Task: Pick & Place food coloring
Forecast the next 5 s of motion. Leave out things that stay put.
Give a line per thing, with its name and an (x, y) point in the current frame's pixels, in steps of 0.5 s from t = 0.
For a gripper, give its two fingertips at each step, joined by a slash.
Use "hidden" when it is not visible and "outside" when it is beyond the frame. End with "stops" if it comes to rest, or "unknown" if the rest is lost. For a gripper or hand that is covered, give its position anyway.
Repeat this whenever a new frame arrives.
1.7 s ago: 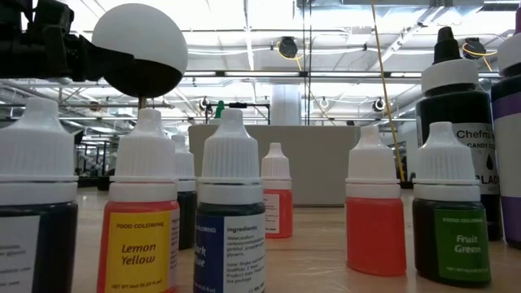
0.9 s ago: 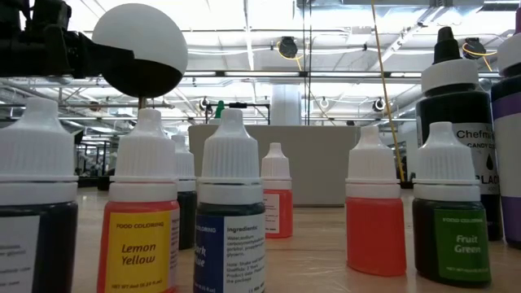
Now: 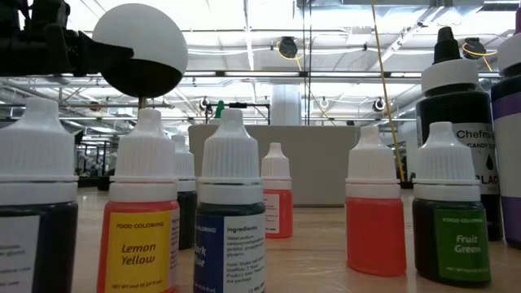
large purple food coloring bottle: (511, 145) (511, 145) (511, 145) (511, 145) (513, 137) (519, 106) hidden hidden hidden (255, 96) (253, 93)
large black food coloring bottle: (455, 143) (455, 143) (452, 143) (442, 144) stops
robot's right gripper: outside outside/(471, 16) (490, 34)/(457, 71) (479, 54)/(447, 86) (473, 58)/(452, 78) outside outside (272, 23)/(278, 28) (249, 69)/(256, 72) stops

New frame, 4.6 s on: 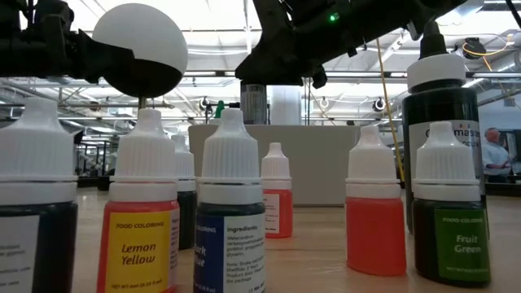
large purple food coloring bottle: (254, 95) (253, 92) (252, 88) (255, 91) (266, 108) (269, 109) hidden hidden hidden hidden hidden
robot's right gripper: (245, 70)/(253, 74) (242, 65)/(250, 69) (243, 62)/(250, 66) (245, 65)/(253, 70) (255, 80)/(262, 85) (259, 81)/(267, 86) (259, 83)/(266, 88) (257, 109)/(265, 112) (250, 121)/(259, 123) (247, 125)/(255, 128) (247, 129)/(256, 132)

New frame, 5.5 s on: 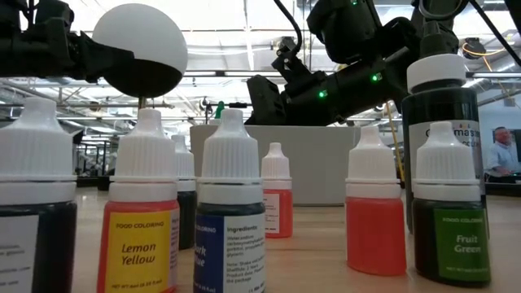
white rectangular bin: (276, 165) (276, 165) (276, 165) (276, 165) (276, 165) (276, 165) (270, 165) (262, 165) stops
robot's left gripper: (137, 57)/(136, 55) (137, 58)/(136, 57) (137, 60)/(136, 59) (117, 72)/(112, 72) (112, 129)/(111, 128) (103, 139)/(102, 139) (129, 137)/(127, 137) (129, 139)/(126, 139) (129, 135)/(126, 135) (143, 80)/(140, 78) (124, 13)/(109, 6)
robot's right gripper: (247, 129)/(256, 132) (242, 123)/(257, 128) (241, 99)/(255, 104) (305, 35)/(312, 39) (362, 68)/(363, 68) (369, 144)/(369, 144) (345, 159)/(345, 159) (342, 166)/(342, 166) (364, 152)/(364, 152) outside outside/(362, 6)

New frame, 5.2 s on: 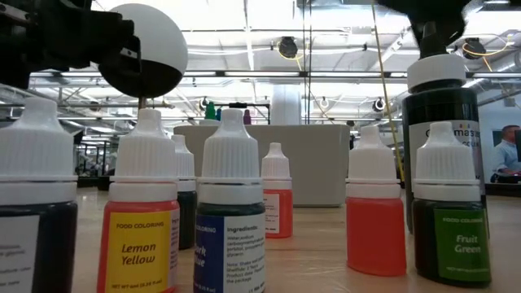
large black food coloring bottle: (441, 144) (441, 144) (441, 144) (441, 144) (440, 144) (422, 106) (371, 75) (305, 64) (249, 64) (240, 100) (242, 110)
robot's left gripper: (131, 23)/(118, 18) (133, 25)/(120, 20) (132, 27)/(120, 21) (132, 29)/(120, 23) (132, 29)/(120, 24) (132, 29)/(120, 24) (132, 30)/(120, 25) (131, 30)/(118, 26) (131, 31)/(118, 27) stops
robot's right gripper: outside outside/(372, 18) (412, 33)/(375, 68) (412, 49)/(379, 83) (413, 70)/(384, 99) (399, 64)/(386, 77) outside outside (247, 38)/(253, 44) (239, 76)/(246, 79) (240, 95)/(248, 98)

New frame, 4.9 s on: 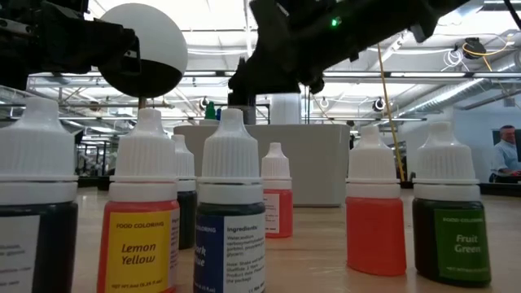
large black food coloring bottle: (242, 107) (241, 126) (240, 145) hidden hidden hidden (240, 153) stops
robot's left gripper: (132, 33)/(119, 30) (132, 33)/(119, 30) (132, 33)/(119, 30) (132, 33)/(119, 30) (132, 33)/(119, 30) (132, 34)/(119, 30) (137, 46)/(126, 44) (124, 62)/(114, 58) (54, 4)/(52, 3) outside outside
robot's right gripper: (240, 84)/(248, 87) (238, 113)/(246, 115) (239, 117)/(248, 119) (234, 126)/(243, 128) (230, 111)/(241, 114) (230, 81)/(243, 88) outside (333, 13)/(330, 20) (366, 45)/(366, 45) (367, 27)/(367, 28) outside

